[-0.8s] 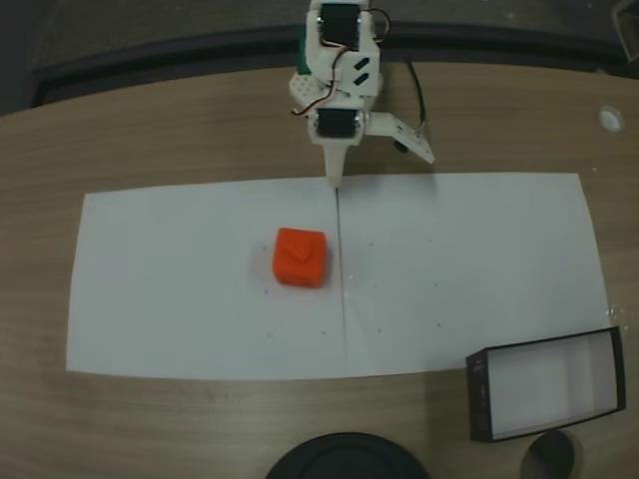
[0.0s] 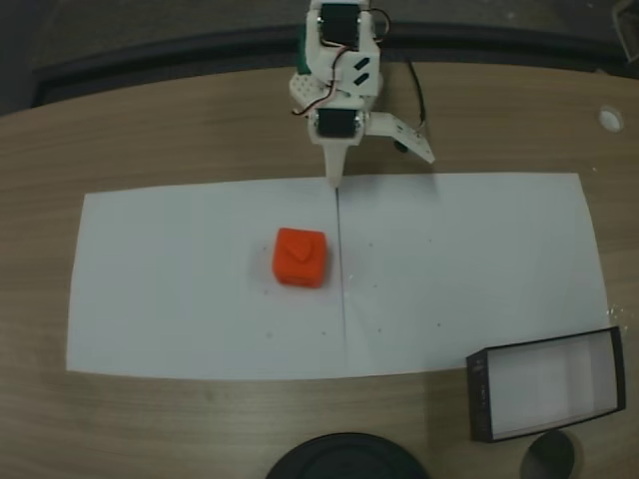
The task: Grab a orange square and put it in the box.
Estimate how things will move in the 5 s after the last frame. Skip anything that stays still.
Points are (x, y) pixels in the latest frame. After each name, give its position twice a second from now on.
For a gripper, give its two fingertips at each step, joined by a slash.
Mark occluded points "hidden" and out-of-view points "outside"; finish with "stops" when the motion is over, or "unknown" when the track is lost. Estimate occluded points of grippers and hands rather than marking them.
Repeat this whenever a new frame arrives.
orange cube block: (300, 257) (300, 257) (300, 257) (300, 257) (304, 257) (315, 256) (439, 297) (560, 348) (558, 379) (560, 370) (512, 397)
gripper: (333, 204)/(333, 204) (288, 208)/(291, 208) (264, 172)/(287, 174) (299, 254)/(315, 202) (292, 260)/(310, 204) (303, 277)/(310, 253) (539, 295)/(516, 281) (595, 351)/(575, 340) (582, 388)/(569, 374) (588, 376)/(576, 360) (587, 376)/(566, 351)

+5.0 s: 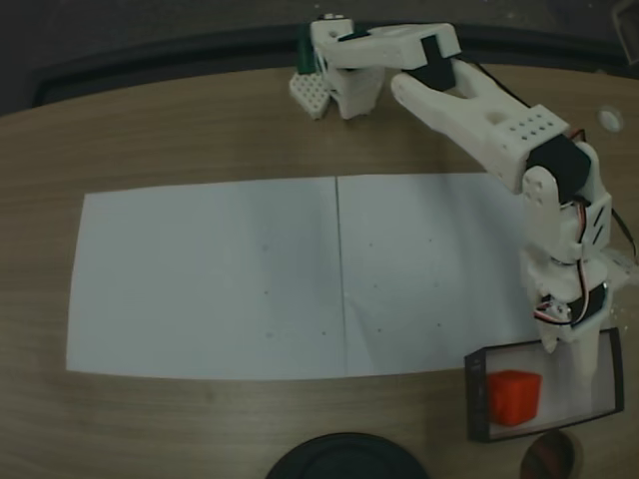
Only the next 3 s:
gripper: (587, 376)/(566, 351) (505, 364)/(505, 364) outside outside outside (305, 181)/(305, 181) (319, 205)/(319, 205)

